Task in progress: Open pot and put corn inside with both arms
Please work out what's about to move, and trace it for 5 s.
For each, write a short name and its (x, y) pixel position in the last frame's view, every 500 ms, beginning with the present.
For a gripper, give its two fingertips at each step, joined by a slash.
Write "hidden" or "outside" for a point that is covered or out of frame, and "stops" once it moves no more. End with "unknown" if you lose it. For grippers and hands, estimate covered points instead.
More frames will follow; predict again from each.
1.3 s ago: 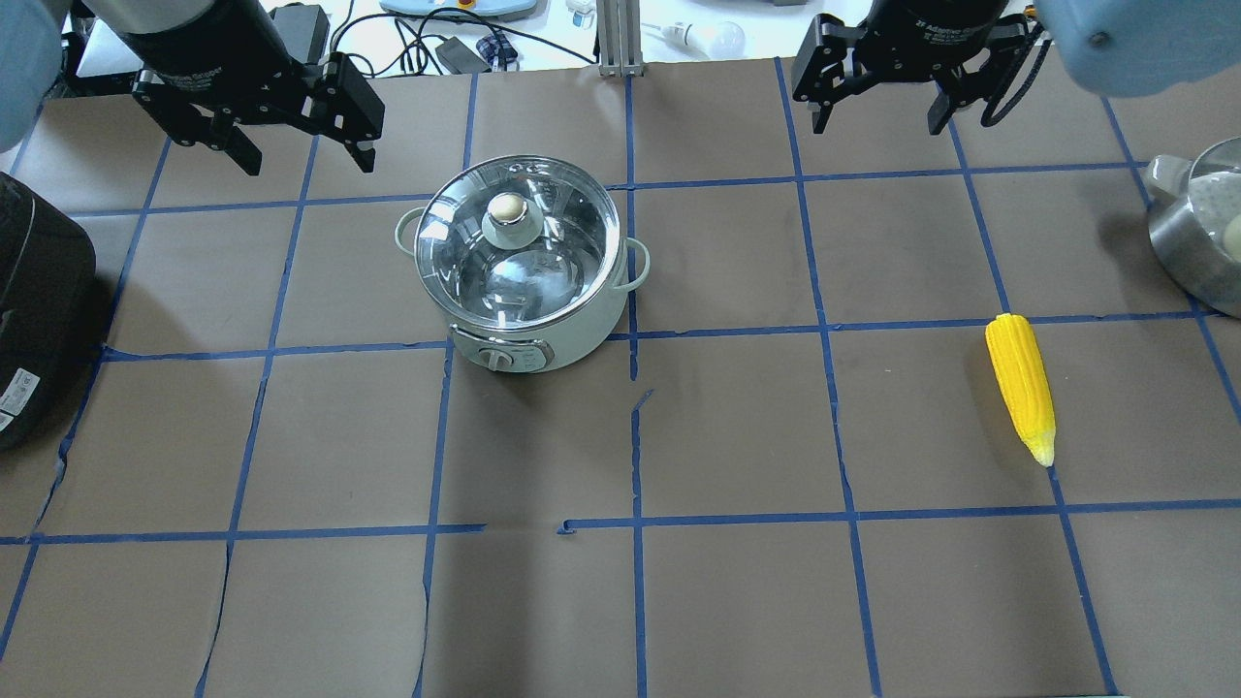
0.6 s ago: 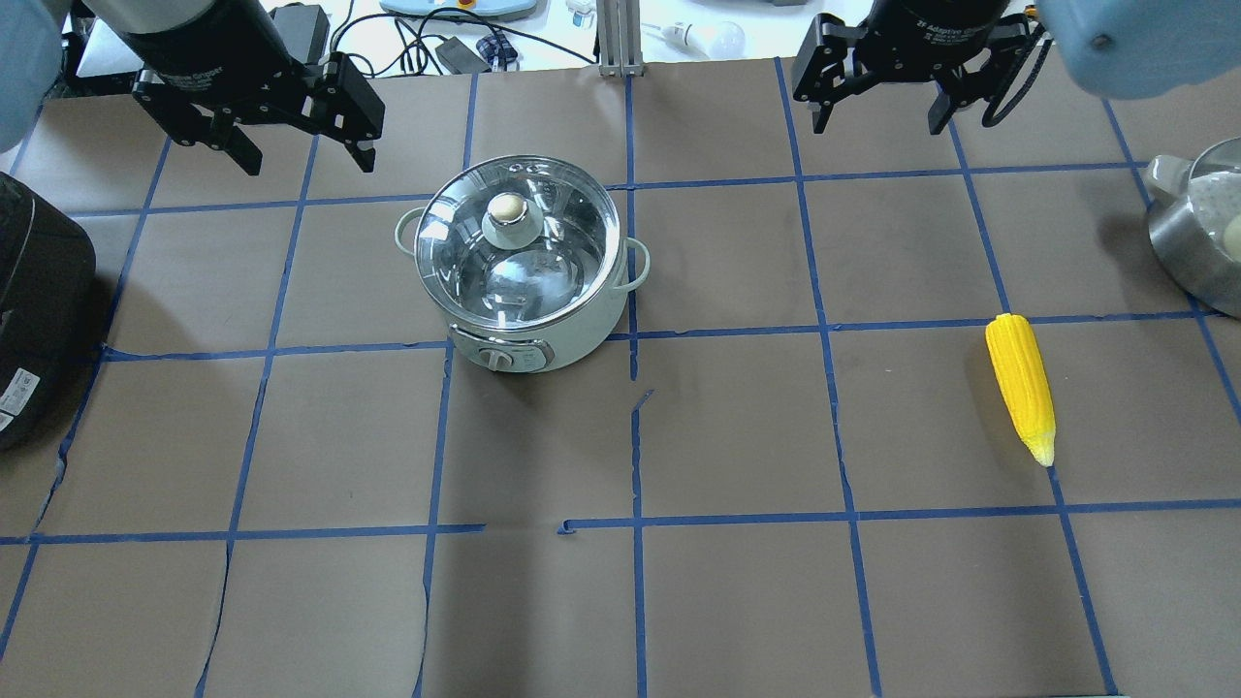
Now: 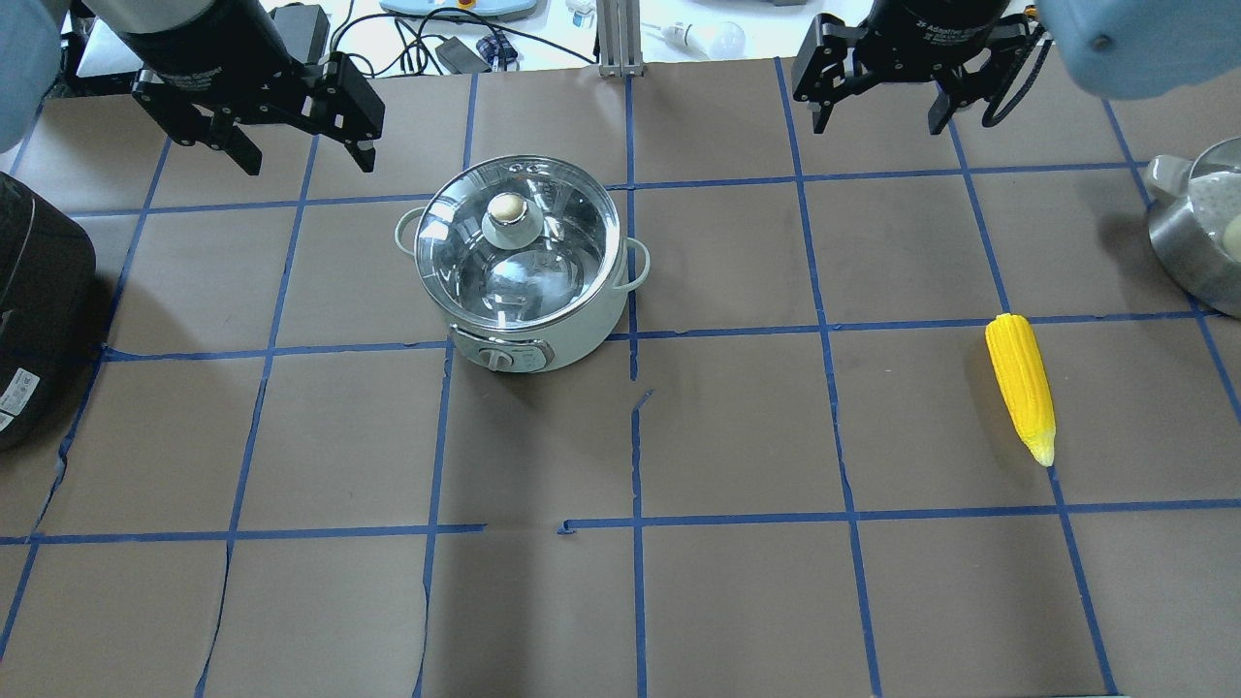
robot's left gripper: (262, 167)/(367, 163) (263, 168)/(367, 164) (263, 167)/(368, 163) (263, 167)/(367, 163) (264, 166)/(369, 160) (268, 165)/(374, 159) (318, 162)/(423, 152) (417, 182)/(507, 169) (469, 219)/(547, 210) (483, 224)/(547, 222) (496, 221)/(536, 220)
robot's right gripper: (821, 124)/(926, 125) (821, 124)/(927, 125) (820, 124)/(926, 125) (820, 124)/(926, 125) (820, 124)/(926, 125) (820, 124)/(926, 126) (820, 124)/(926, 126) (820, 125)/(926, 126) (824, 124)/(930, 126) (869, 118)/(971, 118) (928, 147)/(1019, 143)

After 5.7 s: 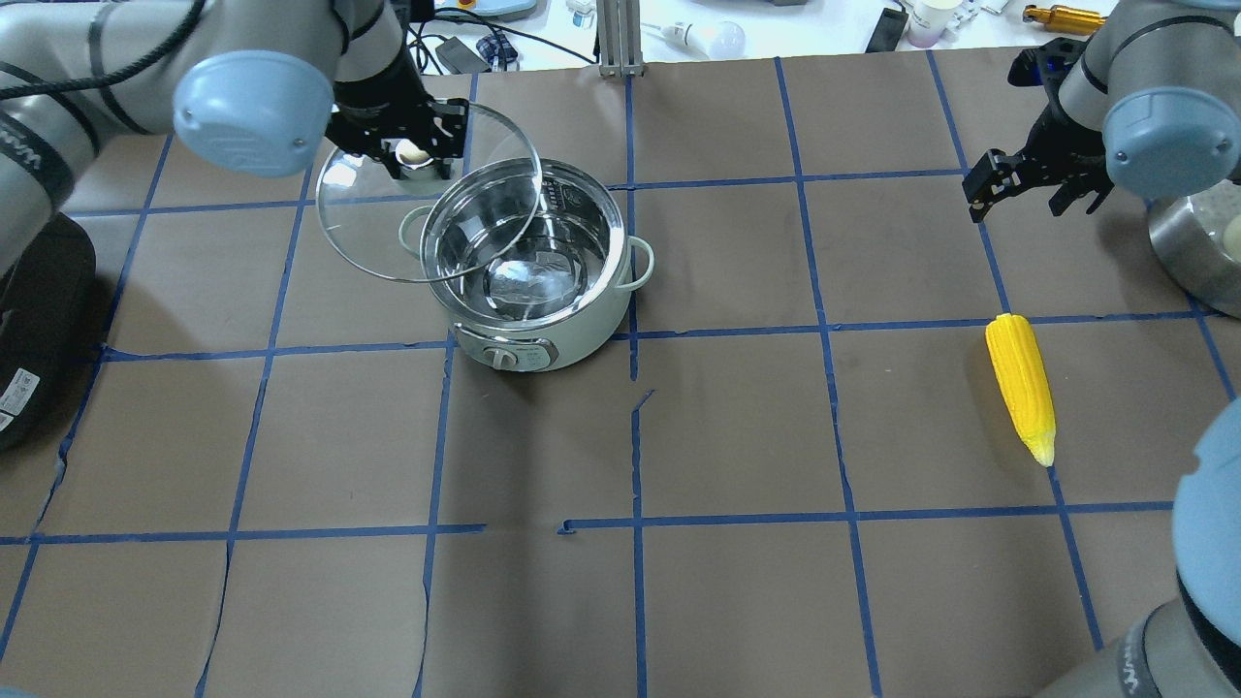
glass pot lid: (429, 190) (346, 189) (245, 233) (260, 288) (276, 322) (283, 332) stops
yellow corn cob: (1022, 386) (1022, 386) (1022, 386) (1022, 386) (1025, 386) (973, 355) (867, 296) (762, 237) (625, 223) (540, 234) (519, 258)
robot's left gripper: (406, 173)/(449, 173) (261, 178)/(303, 179) (202, 244)/(238, 245) (229, 288)/(264, 291) (241, 307)/(275, 309) (233, 307)/(280, 310) (189, 276)/(256, 282) (140, 229)/(222, 234) (104, 191)/(199, 198) (119, 165)/(222, 168) (125, 172)/(230, 174)
robot's right gripper: (977, 214)/(1051, 208) (976, 249)/(1046, 250) (978, 321)/(1048, 327) (981, 363)/(1049, 368) (998, 378)/(1035, 381) (1001, 357)/(1028, 359) (926, 273)/(955, 274) (743, 216)/(772, 216) (599, 195)/(627, 201) (528, 208)/(555, 215) (508, 242)/(535, 245)

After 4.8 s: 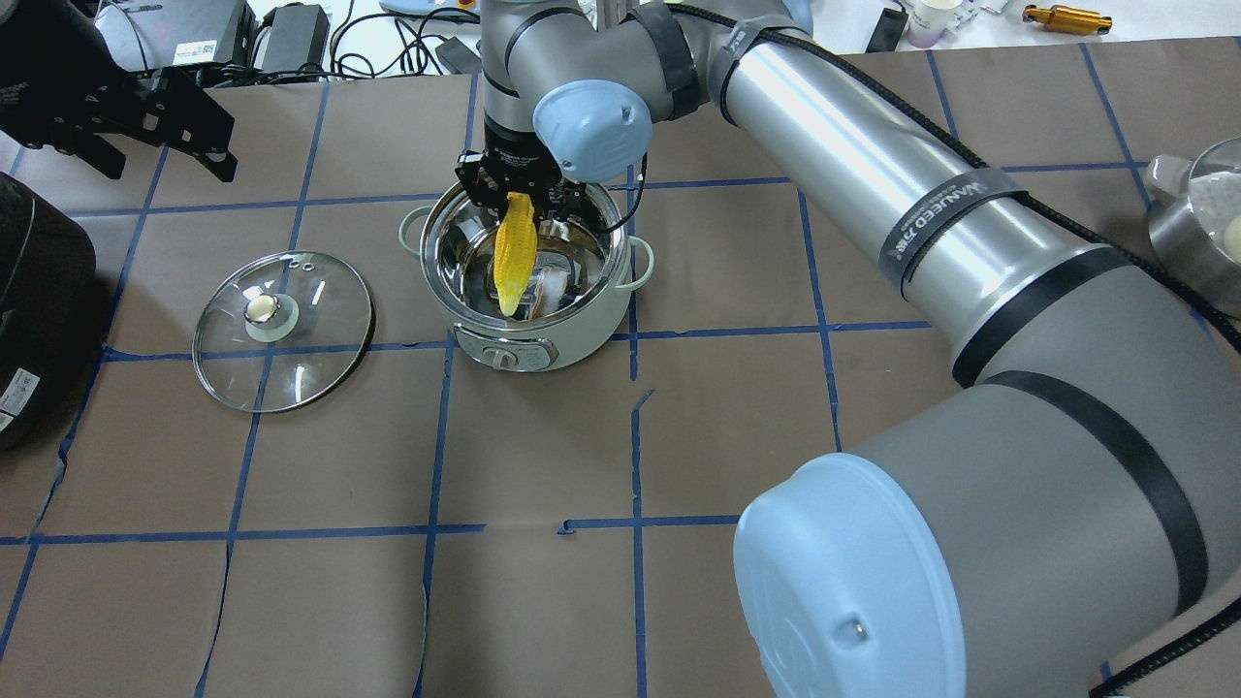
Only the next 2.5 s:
yellow corn cob: (514, 248) (524, 269) (526, 276) (519, 275) stops
robot's left gripper: (124, 169)/(228, 171) (125, 173)/(229, 175) (126, 175)/(230, 177) (127, 175)/(231, 177) (132, 172)/(237, 172) (205, 158)/(318, 156)
robot's right gripper: (509, 226)/(536, 231) (516, 260)/(542, 261) (504, 252)/(565, 254) (530, 178)/(611, 185) (720, 119)/(811, 129) (847, 152)/(948, 152)

